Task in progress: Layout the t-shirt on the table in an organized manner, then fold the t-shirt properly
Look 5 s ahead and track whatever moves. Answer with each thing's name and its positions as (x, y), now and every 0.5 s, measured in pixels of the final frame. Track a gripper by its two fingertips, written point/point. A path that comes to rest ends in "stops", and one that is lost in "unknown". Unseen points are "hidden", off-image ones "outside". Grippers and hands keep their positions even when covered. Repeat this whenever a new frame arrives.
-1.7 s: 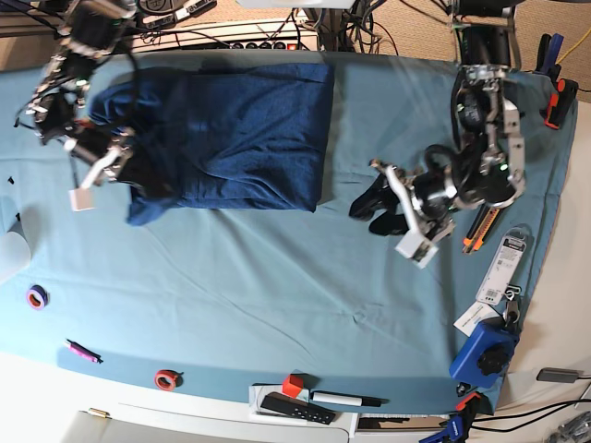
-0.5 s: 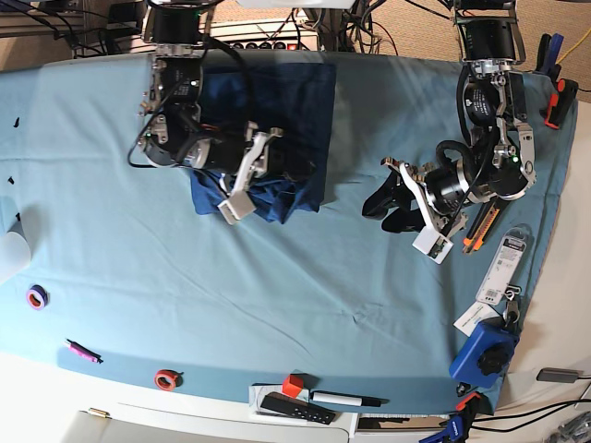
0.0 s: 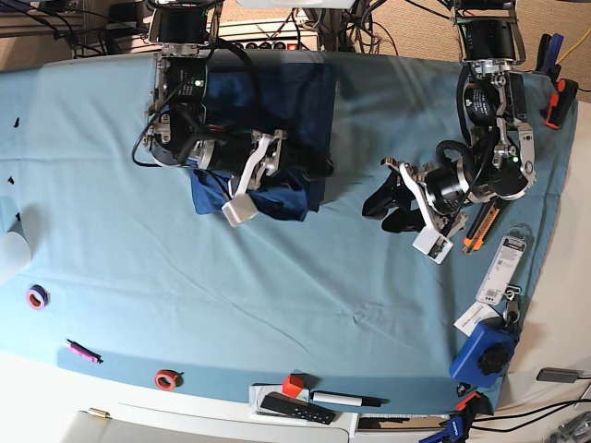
robot's right gripper: (330, 162)/(317, 174) (247, 207)/(230, 219) (144, 155)/(127, 156) (214, 145)/(210, 146) (263, 147)/(262, 148) (304, 128)/(303, 129) (277, 96)/(274, 101) (243, 73)/(238, 79) (211, 150)/(183, 161) (243, 139)/(215, 151) (244, 143)/(233, 149)

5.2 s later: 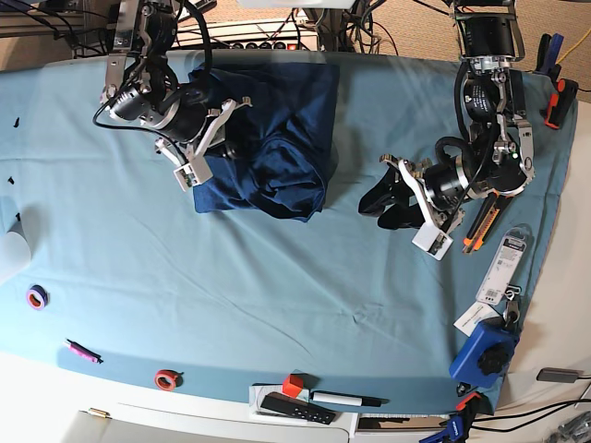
robot's left gripper: (384, 228)/(366, 216) (384, 228)/(366, 216) (384, 228)/(366, 216) (384, 228)/(366, 216) (366, 213)/(351, 200) (284, 140)/(274, 121) (272, 147)/(262, 126) (275, 142)/(266, 122) (277, 115)/(276, 114) (315, 99)/(314, 98) (312, 159)/(301, 138)
robot's right gripper: (247, 143)/(245, 145) (278, 138)/(276, 140) (281, 118)/(266, 134) (349, 62)/(338, 83) (286, 140)/(264, 152) (170, 168)/(146, 170) (195, 96)/(174, 105) (194, 90)/(173, 99) (198, 81)/(178, 89) stops

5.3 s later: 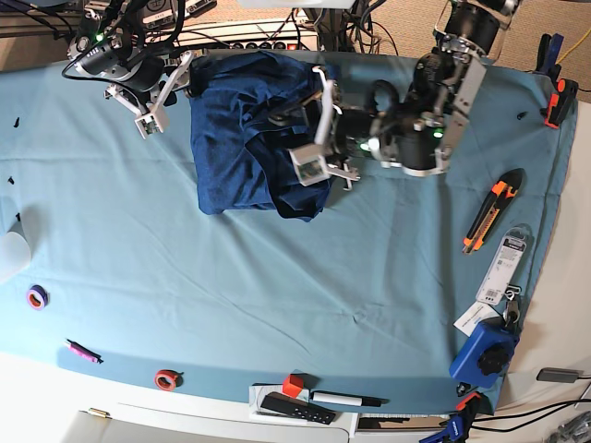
robot's left gripper: (281, 144)/(273, 121) (279, 127)/(274, 103) (288, 100)/(287, 90) (298, 124)/(298, 122) (326, 115)/(326, 113) (318, 86)/(318, 78) (323, 94)/(323, 68) (337, 149)/(331, 122) (294, 201)/(279, 178) (291, 193)/(283, 183) (303, 216)/(302, 215)

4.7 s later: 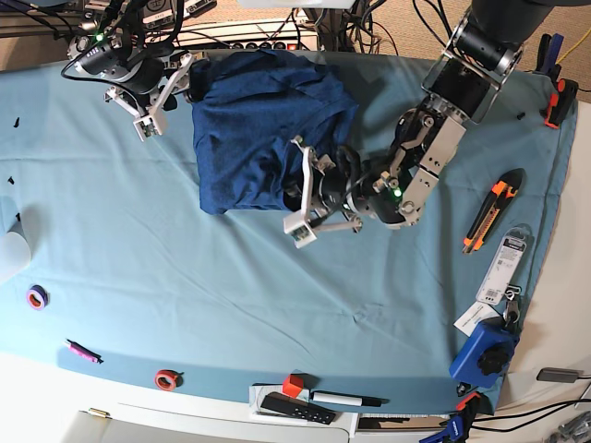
robot's left gripper: (287, 193)/(286, 192) (310, 214)/(309, 213) (313, 198)/(302, 182) (313, 199)/(308, 189) (296, 129)/(295, 129) (313, 92)/(313, 92) (309, 69)/(309, 69) (289, 74)/(285, 54) (291, 83)/(287, 63) (332, 129)/(315, 105) (366, 87)/(344, 70)
robot's right gripper: (199, 88)/(179, 96) (199, 89)/(179, 97) (199, 89)/(179, 97) (200, 90)/(179, 98) (210, 103)/(190, 113) (196, 132)/(173, 142) (164, 157)/(139, 163) (192, 213)/(163, 210) (240, 206)/(219, 202) (233, 191)/(229, 190) (233, 191)/(229, 190)

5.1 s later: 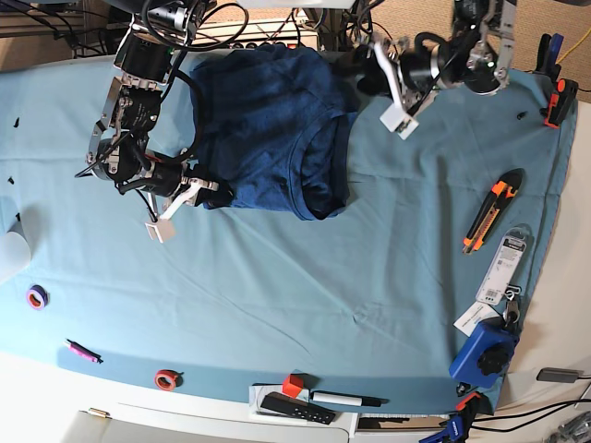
dark blue t-shirt: (272, 129) (272, 129) (272, 129) (264, 136) (200, 135) (157, 122) (148, 125) (153, 138) (150, 138) (147, 134) (147, 134)
robot's left gripper: (361, 92)/(339, 77) (351, 97)/(329, 85) (335, 97)/(316, 89) (326, 112)/(324, 111) (255, 132)/(253, 130) (189, 152)/(187, 149) (183, 176)/(182, 173) (172, 204)/(171, 201) (180, 214)/(171, 194) (182, 214)/(171, 192) (185, 216)/(174, 195)
robot's right gripper: (233, 191)/(229, 190) (233, 191)/(229, 190) (233, 191)/(229, 190) (228, 192)/(224, 192) (144, 181)/(141, 179) (89, 115)/(87, 113) (83, 109)/(82, 107) (107, 110)/(106, 108) (97, 112)/(96, 110) (85, 116)/(81, 111) (75, 111)/(67, 102)

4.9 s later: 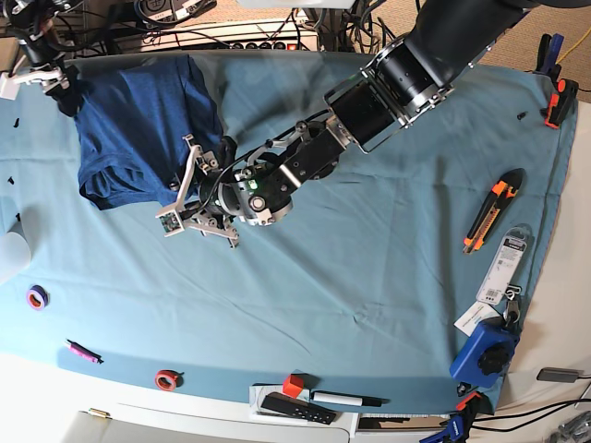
robot's left gripper: (184, 213)/(174, 192) (185, 217)/(175, 196) (189, 277)/(177, 255) (145, 153)/(144, 151) (156, 102)/(156, 100) (157, 104)/(156, 103) (169, 111)/(168, 109) (174, 92)/(174, 91) (162, 101)/(158, 86) stops
robot's right gripper: (81, 109)/(73, 100) (63, 114)/(54, 106) (34, 133)/(25, 125) (74, 164)/(74, 164) (129, 149)/(128, 149) (101, 164)/(100, 164) (119, 155)/(118, 155) (118, 174)/(118, 174) (75, 184)/(63, 183) (49, 157)/(38, 147) (82, 163)/(78, 154)

